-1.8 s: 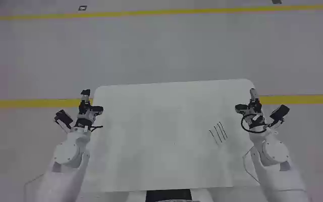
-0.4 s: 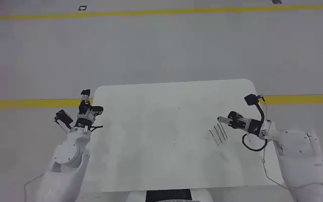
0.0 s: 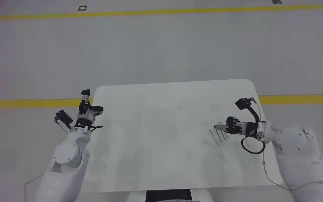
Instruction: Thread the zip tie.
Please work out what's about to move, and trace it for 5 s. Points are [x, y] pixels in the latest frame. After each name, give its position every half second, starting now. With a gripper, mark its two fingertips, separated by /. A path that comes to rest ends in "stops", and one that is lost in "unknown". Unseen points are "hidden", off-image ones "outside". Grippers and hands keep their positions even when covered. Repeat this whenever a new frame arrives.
right gripper: [215, 127]/[228, 121] [215, 130]/[231, 118] [213, 137]/[228, 123] [211, 141]/[225, 127] [208, 142]/[221, 128] [206, 141]/[220, 127] [207, 141]/[221, 126] [211, 139]/[220, 128] [214, 136]/[219, 129] [215, 133]/[218, 128] [214, 132]/[217, 127]

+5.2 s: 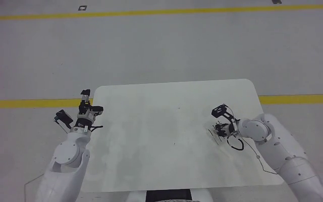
black zip tie: [217, 133] [217, 133] [217, 132] [212, 131] [208, 132] [205, 128] [203, 124] [202, 117] [202, 110] [200, 110] [198, 110]
left gripper: [86, 91]/[100, 109] [86, 91]/[100, 109] [86, 91]/[100, 109] [86, 91]/[100, 109] [90, 92]/[103, 108] [111, 93]/[116, 105] [132, 94]/[128, 101] [155, 97]/[146, 99] [180, 102]/[167, 99] [187, 117]/[171, 105] [194, 132]/[176, 112]
right gripper: [214, 132]/[217, 127] [215, 131]/[217, 128] [215, 130]/[216, 127] [212, 129]/[213, 126] [208, 130]/[209, 128] [206, 126]/[207, 125] [203, 122]/[204, 123] [203, 115]/[204, 117] [204, 108]/[204, 110] [202, 108]/[202, 110] [199, 108]/[200, 110]

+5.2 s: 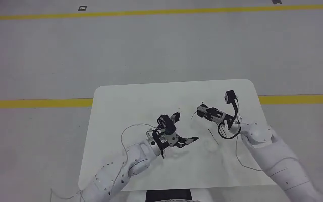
black zip tie: [197, 110] [195, 111] [193, 112] [192, 112] [191, 113] [191, 113] [190, 114] [189, 115] [187, 115] [182, 117] [178, 119]
left gripper: [197, 138]/[178, 114] [197, 140]/[181, 115] [195, 133]/[178, 111] [194, 130]/[179, 110] [193, 126]/[179, 110] [190, 122]/[180, 111] [185, 118]/[184, 116] [186, 118]/[185, 117] [186, 119]/[185, 117] [180, 119]/[178, 118] [175, 121]/[173, 120]
right gripper: [198, 108]/[199, 111] [197, 109]/[197, 111] [195, 110]/[195, 113] [194, 110]/[194, 113] [193, 111]/[193, 114] [192, 111]/[192, 114] [192, 112]/[192, 115] [191, 113]/[191, 115] [189, 114]/[190, 116] [193, 112]/[195, 117] [197, 112]/[201, 118]

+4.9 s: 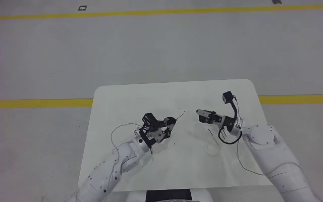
black zip tie: [178, 118] [180, 124] [184, 131] [184, 132] [190, 135] [188, 136] [187, 137] [183, 135] [181, 134] stops
left gripper: [174, 120]/[172, 119] [176, 126]/[174, 124] [180, 134]/[178, 131] [180, 134]/[178, 131] [184, 136]/[183, 137] [182, 136]/[182, 139] [181, 136]/[181, 140] [178, 134]/[178, 139] [175, 134]/[175, 138] stops
right gripper: [197, 111]/[200, 118] [196, 117]/[201, 120] [197, 129]/[201, 128] [199, 130]/[201, 130] [205, 124]/[199, 130] [203, 123]/[195, 131] [201, 123]/[192, 133] [198, 124]/[188, 137] [196, 126]/[187, 140] [193, 129]/[186, 140] [188, 132]/[186, 140]

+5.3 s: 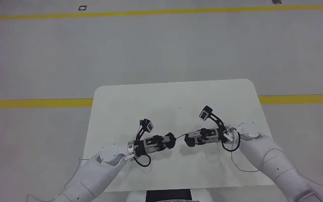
left gripper: [173, 137]/[173, 141] [173, 137]/[173, 141] [173, 137]/[173, 141] [175, 134]/[176, 143] [174, 132]/[176, 145] [175, 133]/[177, 146] [177, 133]/[178, 146] [178, 134]/[179, 145] [180, 135]/[179, 142] [180, 136]/[179, 142] [179, 138]/[179, 142]

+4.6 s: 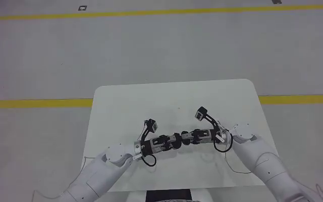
left gripper: [180, 136]/[179, 142] [179, 138]/[179, 142] [179, 138]/[179, 142] [179, 138]/[179, 142] [179, 138]/[179, 142] [178, 137]/[178, 141] [178, 139]/[177, 140] [178, 143]/[176, 140] [180, 144]/[178, 141] [179, 141]/[177, 138] [177, 139]/[175, 136]
right gripper: [181, 136]/[183, 138] [181, 136]/[183, 138] [181, 136]/[183, 138] [181, 137]/[183, 139] [181, 136]/[182, 139] [188, 129]/[187, 135] [202, 118]/[196, 128] [202, 118]/[196, 128] [202, 118]/[196, 128] [201, 118]/[198, 128] [199, 121]/[205, 127]

